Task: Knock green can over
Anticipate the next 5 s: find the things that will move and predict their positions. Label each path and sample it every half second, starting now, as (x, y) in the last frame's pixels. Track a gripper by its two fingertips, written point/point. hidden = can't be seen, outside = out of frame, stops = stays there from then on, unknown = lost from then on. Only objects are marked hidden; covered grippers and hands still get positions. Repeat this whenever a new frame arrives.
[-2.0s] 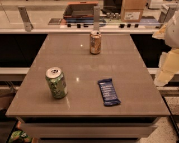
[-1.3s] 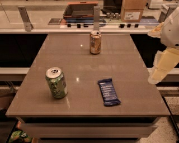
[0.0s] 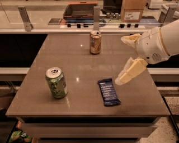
robot gripper: (117, 83)/(122, 39) (106, 84)/(114, 40) (99, 85)/(108, 41) (95, 86)/(105, 42) (91, 87)/(101, 45) (83, 92)/(92, 53) (75, 96)/(85, 58) (67, 98)/(79, 59) (60, 101)/(73, 60) (55, 102)/(68, 62) (52, 100)/(64, 65)

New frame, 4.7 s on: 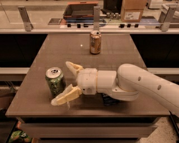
green can: (56, 83) (56, 83) (56, 83) (55, 83) (55, 83) (59, 78) (63, 74) (65, 70) (65, 70) (62, 73) (60, 77)
robot gripper: (53, 103)/(67, 63) (51, 98)/(63, 66) (49, 92)/(59, 69) (48, 89)/(56, 71) (48, 89)/(56, 71) (52, 84)/(59, 67) (56, 79)/(62, 63) (58, 76)/(63, 61) (56, 76)/(61, 62) (55, 80)/(58, 65) (53, 85)/(56, 70)

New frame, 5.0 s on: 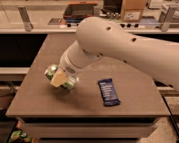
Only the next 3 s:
green can: (60, 77) (60, 79) (58, 81) (56, 82) stops
robot gripper: (53, 85)/(56, 70) (52, 88)/(56, 73) (51, 90)/(54, 75) (49, 91)/(52, 76) stops

